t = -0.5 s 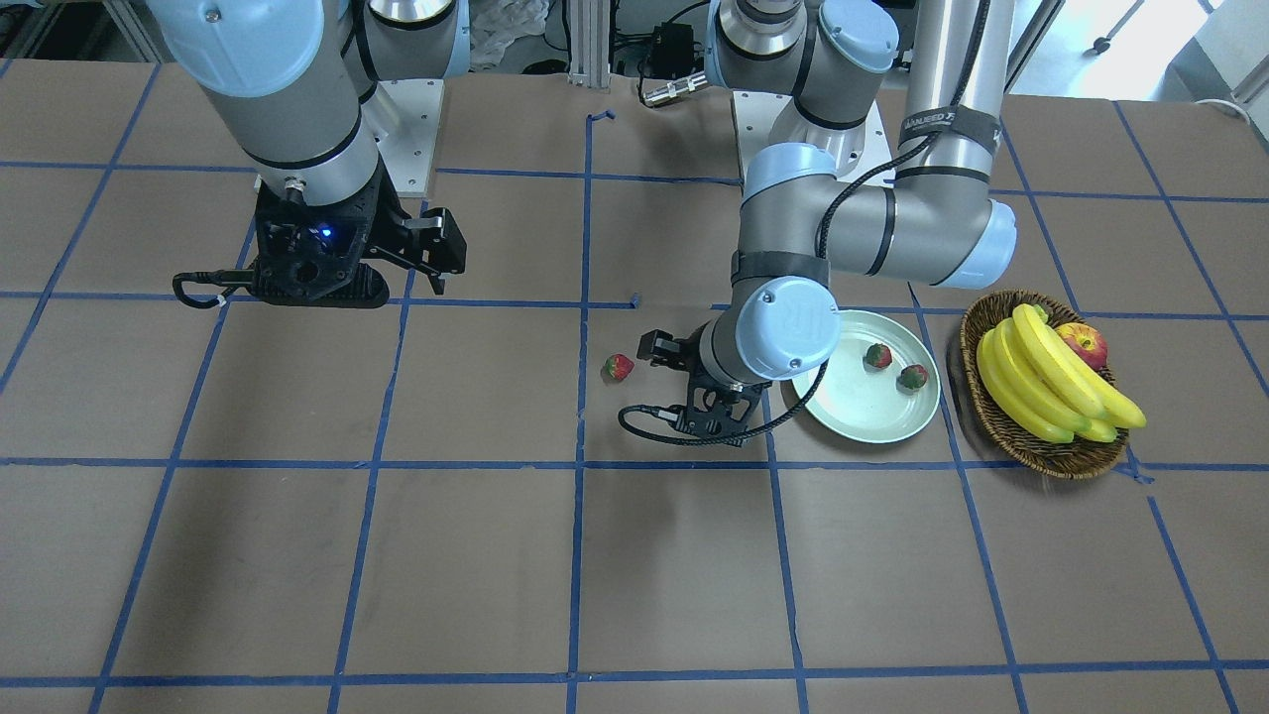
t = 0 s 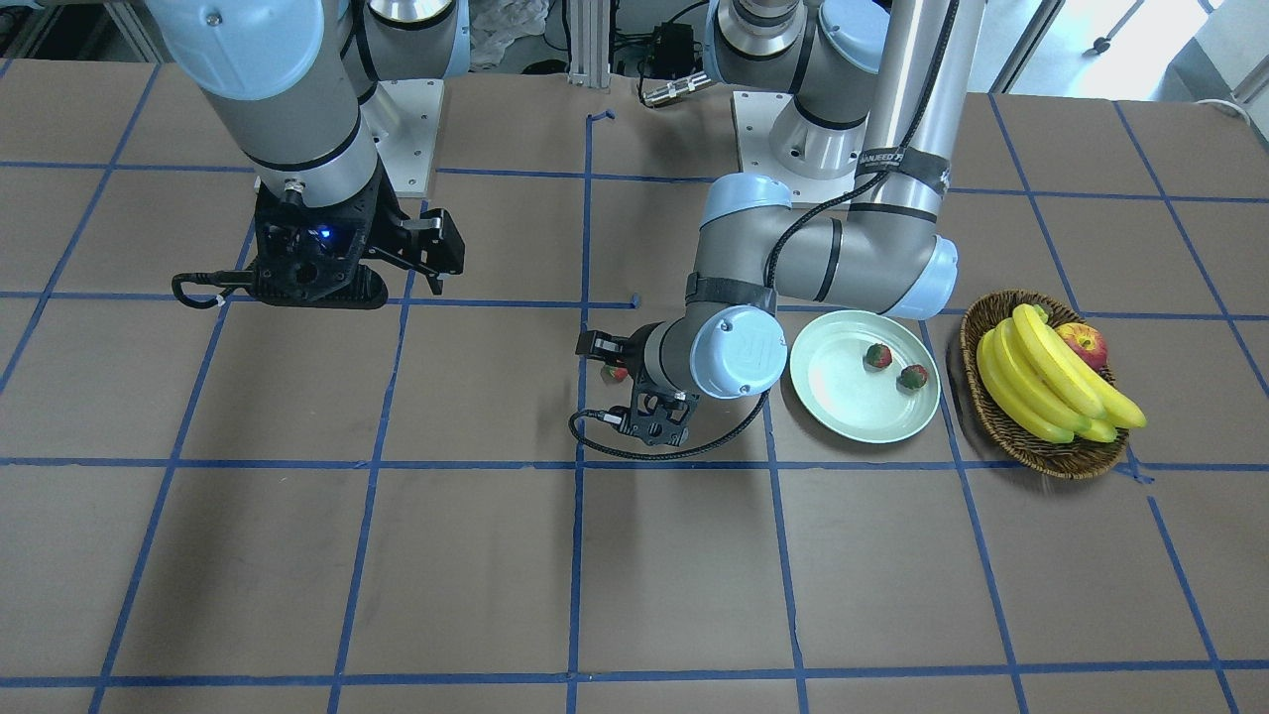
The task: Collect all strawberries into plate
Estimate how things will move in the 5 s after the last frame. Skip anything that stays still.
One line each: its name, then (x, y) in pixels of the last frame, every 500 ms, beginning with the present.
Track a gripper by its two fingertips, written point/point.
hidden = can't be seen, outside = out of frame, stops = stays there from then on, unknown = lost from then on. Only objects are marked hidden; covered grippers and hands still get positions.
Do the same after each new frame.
red strawberry: (617, 367) hidden hidden hidden hidden hidden hidden (818, 397) stops
robot's left gripper: (651, 365)/(590, 350) (637, 370)/(588, 358) (629, 368)/(594, 360) (633, 368)/(611, 364) (688, 374)/(664, 371) (814, 380)/(789, 375) (871, 372)/(847, 367) (913, 389)/(845, 377) (945, 393)/(861, 397) (910, 312)/(819, 322) (865, 276)/(774, 282)

